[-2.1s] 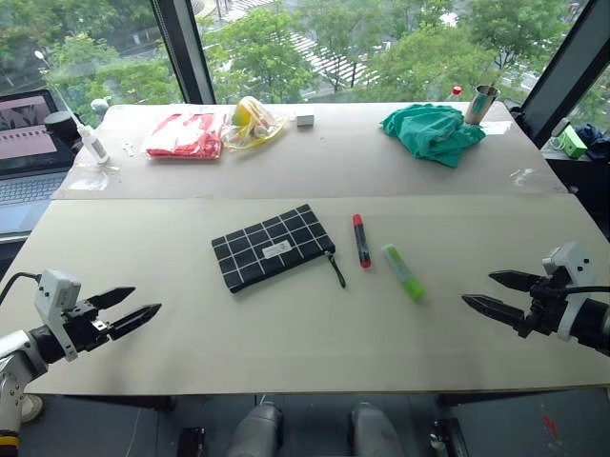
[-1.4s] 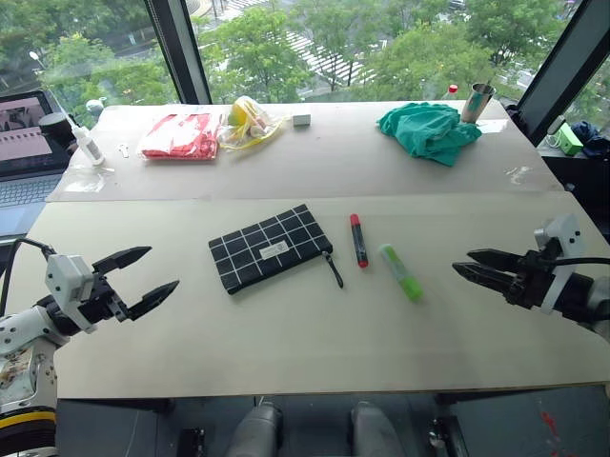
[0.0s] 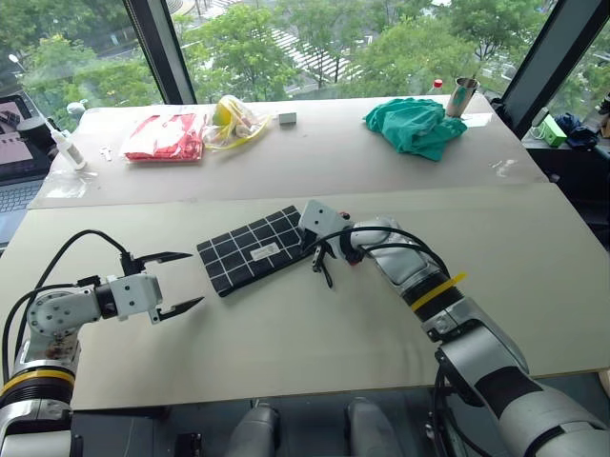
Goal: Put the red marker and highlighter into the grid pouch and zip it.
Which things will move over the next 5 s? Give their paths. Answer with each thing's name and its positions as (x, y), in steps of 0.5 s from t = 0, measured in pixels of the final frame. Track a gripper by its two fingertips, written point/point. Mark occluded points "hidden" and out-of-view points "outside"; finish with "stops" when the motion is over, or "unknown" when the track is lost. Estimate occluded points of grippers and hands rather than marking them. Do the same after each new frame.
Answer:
black grid pouch: (259, 250) (264, 245) (267, 244) (271, 243) (277, 244) (281, 247) (283, 248) (285, 246) (285, 246) (285, 246) (293, 245)
left gripper: (193, 254)/(204, 297) (223, 239)/(233, 280) (225, 249)/(230, 275) (232, 259)/(235, 270) (234, 264)/(238, 271) (235, 270)/(239, 275) (239, 272)/(242, 276) (243, 269)/(246, 273) (244, 269)/(246, 273) (245, 269)/(247, 272) (254, 266)/(256, 270)
right gripper: (304, 239)/(301, 250) (308, 239)/(305, 249) (311, 239)/(308, 249) (311, 238)/(308, 248) (343, 220)/(328, 233) (357, 240)/(334, 257) (345, 266)/(321, 283) (332, 257)/(315, 269) (317, 262)/(313, 266) (286, 273)/(283, 278) (264, 281)/(259, 286)

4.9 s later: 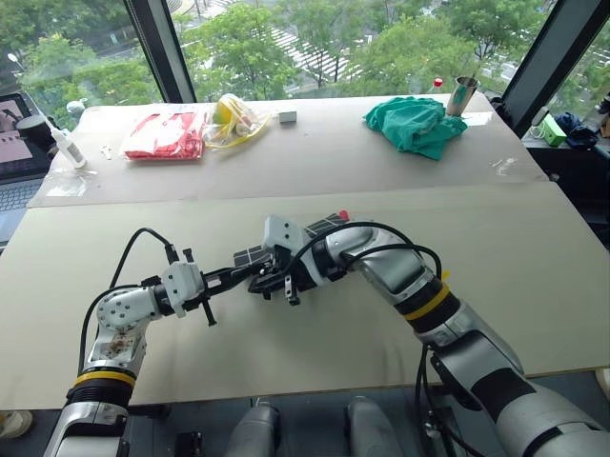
black grid pouch: (294, 246) (292, 244) (291, 243) (289, 242) (288, 241) (286, 241) (289, 241) (287, 240) (291, 242) (284, 244) (248, 239)
green highlighter: hidden hidden hidden (396, 267) (396, 267) (393, 256) (342, 242) (341, 230) hidden hidden hidden
left gripper: (254, 266)/(257, 269) (250, 266)/(253, 270) (246, 267)/(249, 271) (243, 267)/(246, 271) (242, 267)/(245, 270) (240, 267)/(243, 271) (243, 266)/(246, 269) (245, 265)/(248, 269) (247, 266)/(250, 271) (242, 266)/(245, 270) (205, 265)/(209, 270)
right gripper: (252, 285)/(248, 289) (312, 266)/(302, 275) (373, 247)/(356, 260) (406, 241)/(386, 258) (393, 258)/(378, 275) (396, 253)/(384, 261) (345, 234)/(342, 251) (335, 223)/(334, 238) (274, 245)/(274, 257) (284, 240)/(284, 257) (338, 234)/(318, 247)

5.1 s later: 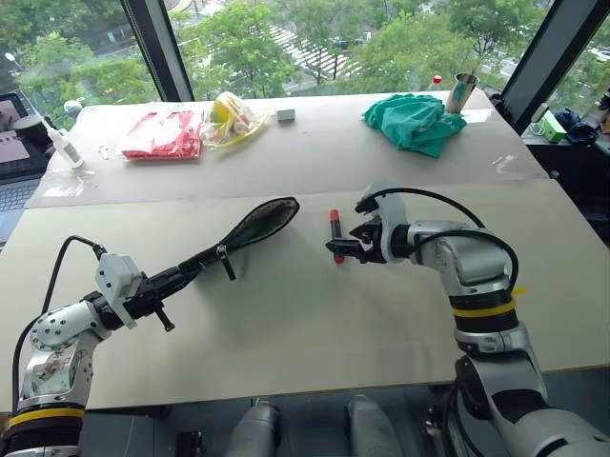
black grid pouch: (241, 238) (246, 241) (252, 244) (258, 245) (268, 248) (275, 248) (277, 248) stops
red and black marker: (336, 236) (336, 236) (336, 236) (339, 228) (345, 211) (322, 240) (315, 234) hidden hidden hidden hidden
left gripper: (198, 265)/(202, 269) (203, 267)/(207, 271) (209, 269)/(213, 274) (216, 270)/(220, 275) (223, 270)/(226, 275) (228, 270)/(231, 274) (235, 270)/(238, 275) (236, 270)/(239, 275) stops
right gripper: (349, 232)/(325, 245) (351, 233)/(327, 238) (341, 233)/(320, 241) (345, 227)/(339, 233) (359, 209)/(358, 218) (332, 232)/(333, 242) (299, 234)/(301, 243) (267, 247)/(270, 258) (292, 239)/(296, 261) (333, 279)/(324, 301) (272, 276)/(258, 296)

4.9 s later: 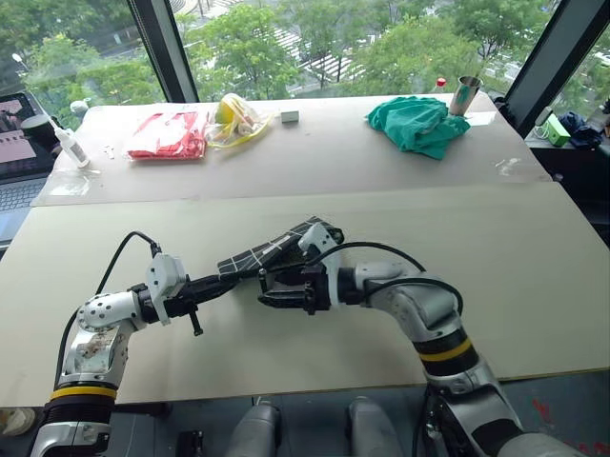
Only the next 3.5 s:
black grid pouch: (281, 249) (281, 249) (280, 248) (296, 257) (293, 255) (310, 271) (332, 288) (329, 289)
left gripper: (237, 275)/(240, 280) (237, 274)/(240, 279) (237, 273)/(240, 278) (244, 276)/(247, 281) (242, 277)/(245, 282) (257, 273)/(256, 282) (268, 276)/(263, 300) (219, 268)/(218, 309)
right gripper: (273, 277)/(257, 299) (271, 272)/(262, 286) (270, 268)/(267, 272) (349, 258)/(347, 263) (378, 244)/(372, 266) (424, 265)/(419, 291) (422, 255)/(413, 284) (446, 256)/(436, 280)

